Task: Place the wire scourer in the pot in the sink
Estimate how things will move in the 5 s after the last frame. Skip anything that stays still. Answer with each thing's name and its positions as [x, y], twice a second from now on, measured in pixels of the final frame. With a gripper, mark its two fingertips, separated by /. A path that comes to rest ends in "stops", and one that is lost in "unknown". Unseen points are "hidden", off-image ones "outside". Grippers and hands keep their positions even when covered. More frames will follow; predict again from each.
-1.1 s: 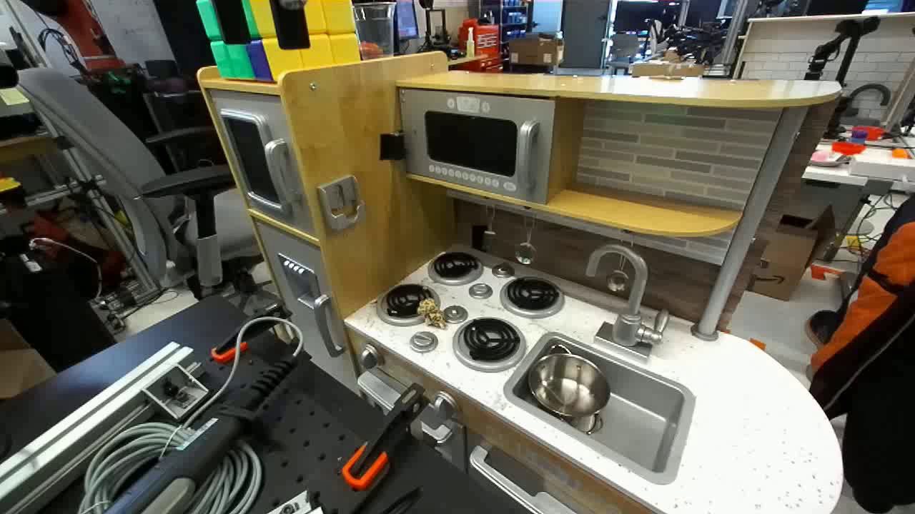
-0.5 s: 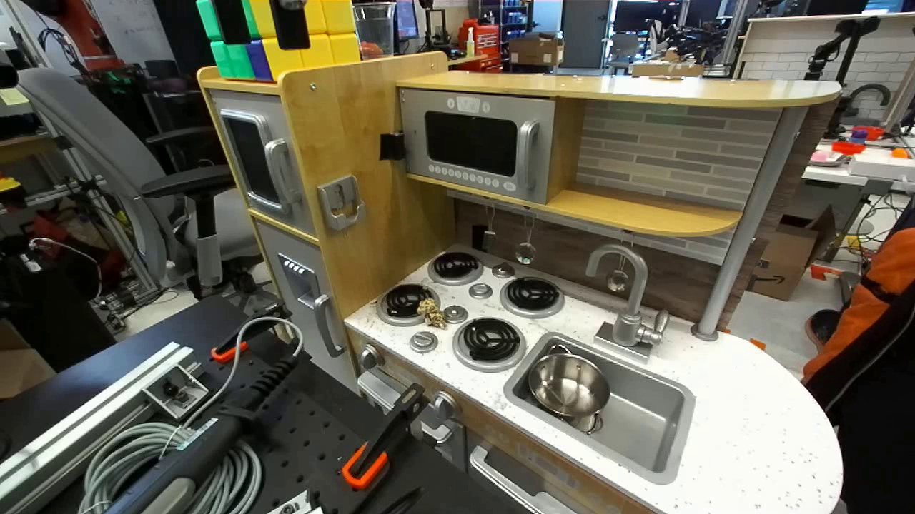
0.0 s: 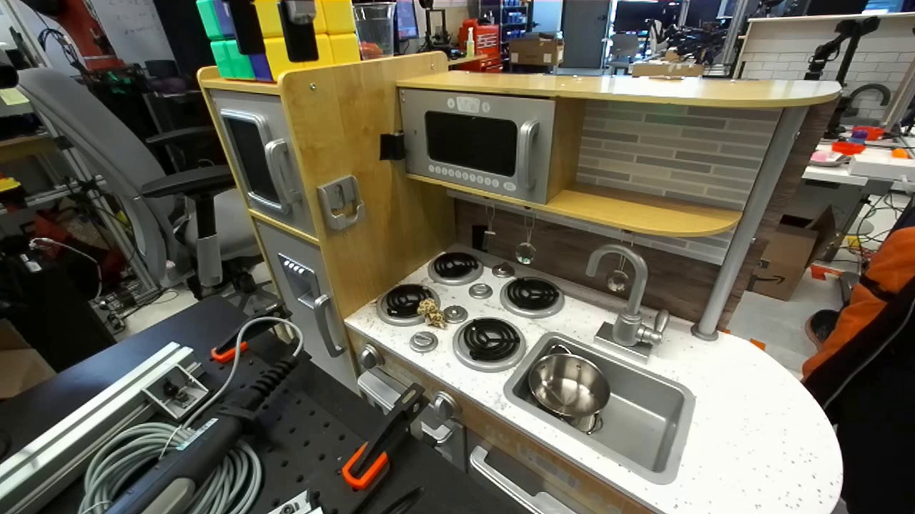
golden wire scourer: [430, 311] [430, 311] [430, 311] [430, 311] [430, 311] [430, 311] [430, 311] [431, 312] [456, 307] [518, 292] [615, 311]
gripper: [306, 62]/[259, 56] [393, 164]/[357, 148] [427, 203]/[398, 185] [437, 239]/[415, 217] [444, 305]/[427, 279] [440, 305]/[425, 278] [440, 310]/[425, 283] [440, 320]/[426, 298] [440, 313]/[435, 306] [519, 290]/[516, 287] [622, 311]/[619, 308]

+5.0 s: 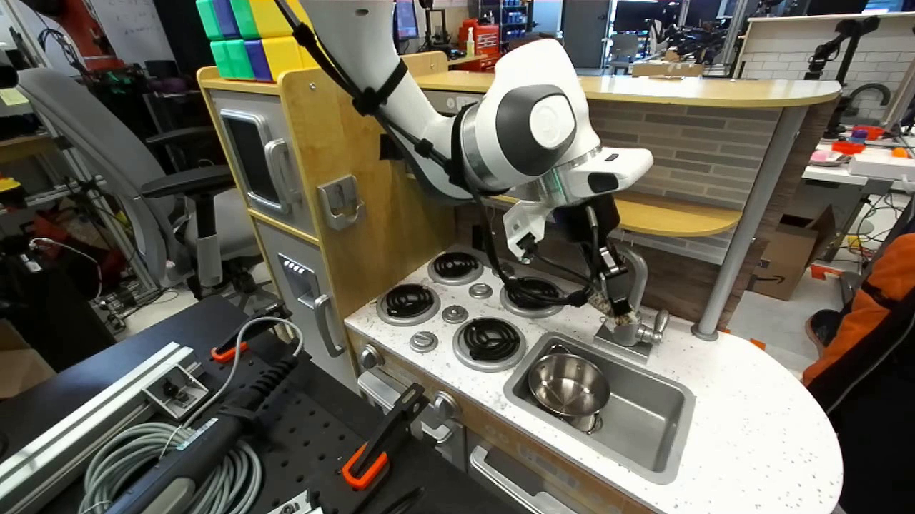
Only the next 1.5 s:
golden wire scourer: [615, 311] [585, 321] [566, 385] [564, 406]
gripper: [622, 311]/[619, 308] [594, 322]/[592, 319] [578, 318]/[573, 304] [559, 298]/[537, 278]

